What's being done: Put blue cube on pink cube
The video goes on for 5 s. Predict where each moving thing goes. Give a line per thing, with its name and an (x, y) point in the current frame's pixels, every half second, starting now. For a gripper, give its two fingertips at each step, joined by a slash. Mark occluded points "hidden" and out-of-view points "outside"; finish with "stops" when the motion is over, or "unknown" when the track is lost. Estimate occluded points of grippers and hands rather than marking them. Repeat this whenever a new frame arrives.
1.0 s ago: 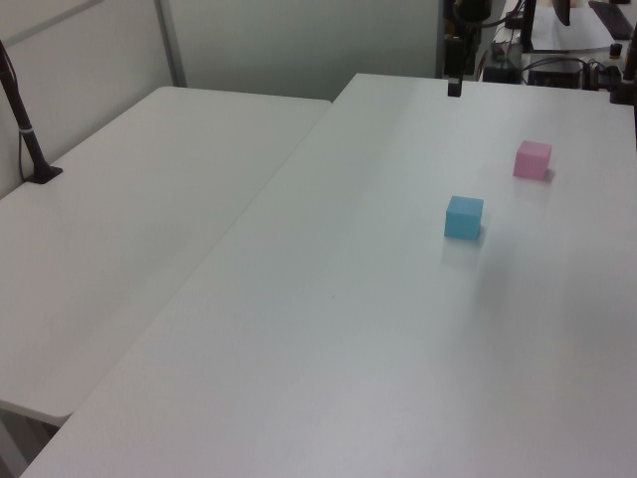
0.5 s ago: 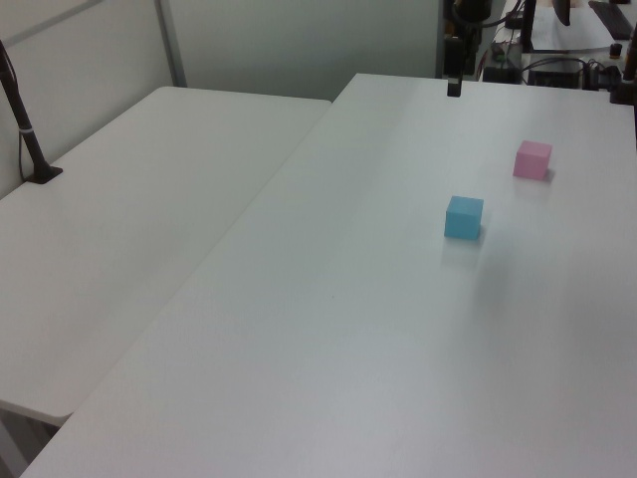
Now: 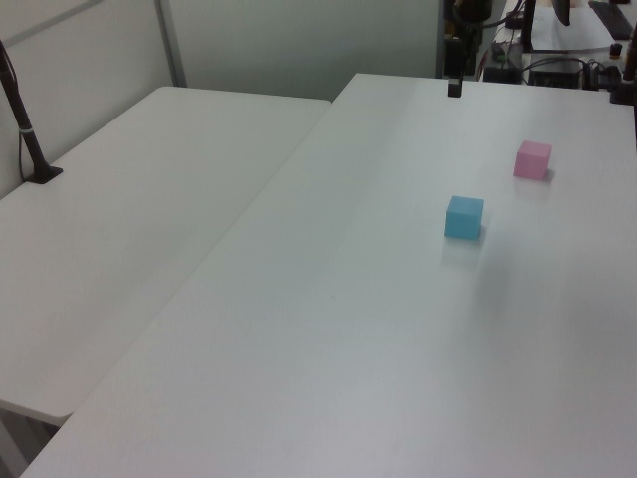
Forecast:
blue cube: (464, 217) (464, 217) (464, 217) (464, 217) (464, 217) (464, 217) (464, 216) (461, 190) (472, 106) (492, 65) (526, 43)
gripper: (467, 77)/(454, 97) (496, 84)/(485, 105) (496, 124)/(486, 147) (485, 171)/(473, 194) (479, 192)/(468, 215) (473, 201)/(463, 225) (471, 212)/(464, 228) (467, 193)/(460, 208) (487, 78)/(479, 91) (493, 66)/(485, 78) (540, 38)/(535, 49)

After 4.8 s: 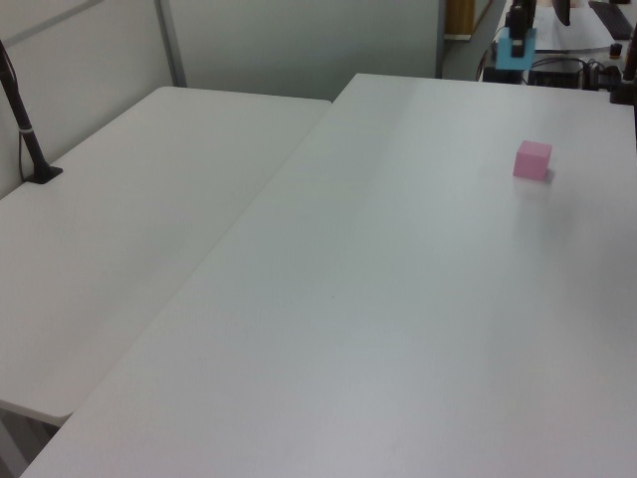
blue cube: (516, 48) (547, 35) (544, 66) (540, 114) (538, 121) (537, 126) (537, 131) stops
gripper: (522, 47)/(516, 58) (556, 32)/(550, 42) (552, 61)/(547, 72) (546, 112)/(541, 123) (543, 121)/(535, 133) (545, 124)/(537, 135) (543, 127)/(536, 139) (545, 131)/(537, 143) (547, 122)/(535, 140) (551, 77)/(539, 94) (544, 15)/(535, 31)

